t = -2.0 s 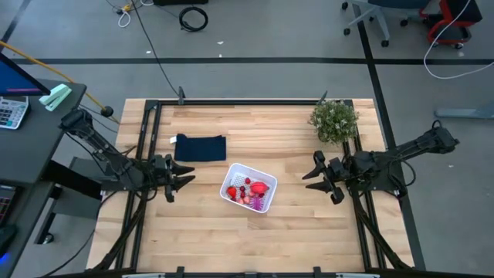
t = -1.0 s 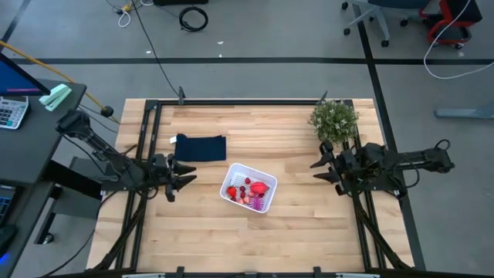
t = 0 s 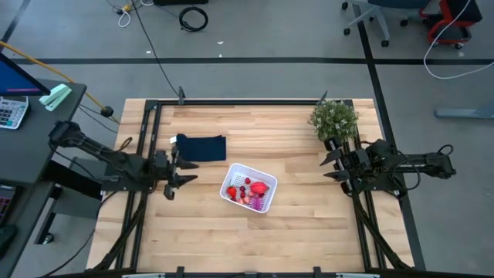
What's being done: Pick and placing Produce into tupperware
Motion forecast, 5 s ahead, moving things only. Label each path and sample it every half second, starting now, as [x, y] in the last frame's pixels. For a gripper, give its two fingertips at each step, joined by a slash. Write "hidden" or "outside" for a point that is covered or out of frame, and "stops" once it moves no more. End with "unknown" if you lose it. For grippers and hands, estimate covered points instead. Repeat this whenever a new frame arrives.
robot's left gripper: [199, 167]/[198, 177] [195, 163]/[194, 172] [184, 153]/[183, 163] [183, 160]/[180, 170] [183, 160]/[181, 170] [188, 165]/[186, 175] [190, 168]/[188, 177] stops
robot's right gripper: [324, 174]/[320, 165] [321, 176]/[316, 168] [321, 175]/[315, 169] [321, 175]/[315, 169] [322, 178]/[316, 172] [320, 182]/[314, 175] [313, 186]/[309, 179] stops

